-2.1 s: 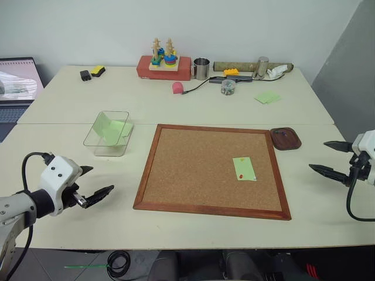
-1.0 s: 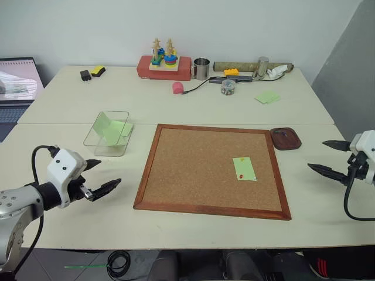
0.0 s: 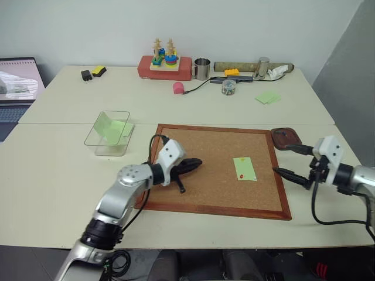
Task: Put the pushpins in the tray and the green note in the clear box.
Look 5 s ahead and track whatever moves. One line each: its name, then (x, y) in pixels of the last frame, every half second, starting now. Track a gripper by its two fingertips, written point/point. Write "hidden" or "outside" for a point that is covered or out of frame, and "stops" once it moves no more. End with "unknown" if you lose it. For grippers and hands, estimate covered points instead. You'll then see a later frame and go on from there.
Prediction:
yellow pushpin: (242, 159) (242, 159) (242, 159) (242, 159) (242, 157) (241, 155) hidden hidden (282, 142) stops
left gripper: (201, 161)/(202, 163) (210, 163)/(211, 165) stops
right gripper: (285, 146)/(272, 169) (260, 143)/(248, 162) (249, 146)/(239, 162) (244, 153)/(239, 160) (241, 154)/(239, 157) (250, 144)/(249, 147) (272, 129)/(271, 132) (286, 132)/(282, 136) (288, 128)/(275, 140) (268, 155)/(259, 170) (257, 169)/(251, 182)

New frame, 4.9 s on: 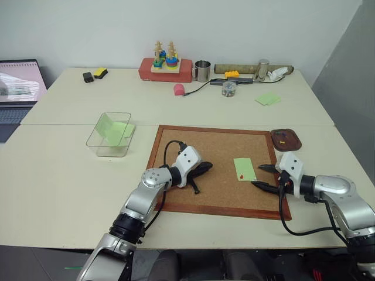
white pushpin: (255, 179) (255, 179) (255, 179) (253, 177) (254, 174) (270, 145) hidden hidden (295, 143) stops
right gripper: (257, 167)/(251, 182) (254, 176)/(253, 180) (254, 177)/(253, 181) (252, 176)/(251, 179) (253, 173)/(251, 176) (270, 144)/(268, 147) (290, 139)/(288, 141) (302, 115)/(282, 125) (269, 150)/(256, 167) (248, 164)/(240, 181) (241, 173)/(240, 178)

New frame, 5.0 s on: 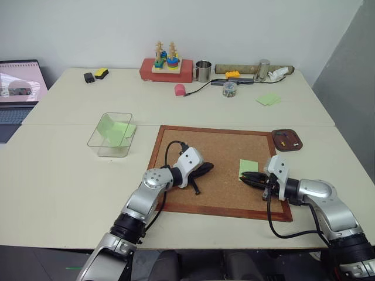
red pushpin: (243, 176) (241, 172) (237, 157) (227, 147) (218, 150) (217, 149) (216, 147) hidden hidden hidden hidden
green paper note: (248, 172) (248, 165) (244, 145) (234, 131) (223, 134) (220, 135) (214, 133) (214, 129) (217, 130) (205, 123) (168, 112)
left gripper: (213, 164)/(214, 166) (213, 164)/(214, 166) (207, 152)/(212, 155) (210, 136)/(221, 140) (219, 132)/(228, 135) (222, 134)/(224, 135) (217, 131)/(218, 132) (217, 127)/(219, 129) (221, 128)/(222, 130) (208, 121)/(209, 123) (168, 108)/(171, 110)
right gripper: (241, 173)/(240, 178) (240, 170)/(239, 172) (234, 154)/(234, 157) (225, 144)/(225, 147) (215, 148)/(215, 151) (214, 147)/(214, 150) (243, 136)/(243, 138) (288, 128)/(287, 130) (293, 136)/(287, 139) (298, 123)/(277, 134) (265, 108)/(252, 130)

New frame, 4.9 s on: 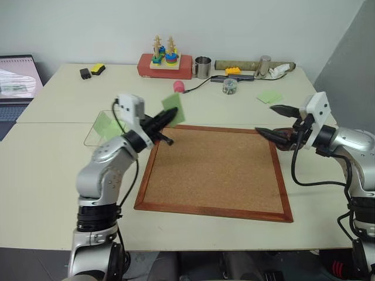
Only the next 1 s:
green paper note: (173, 110) (144, 120) (115, 129)
left gripper: (176, 108)/(178, 109) (135, 111)/(145, 113) (94, 115)/(112, 116)
right gripper: (270, 107)/(255, 128) (249, 111)/(238, 135) (228, 115)/(221, 142)

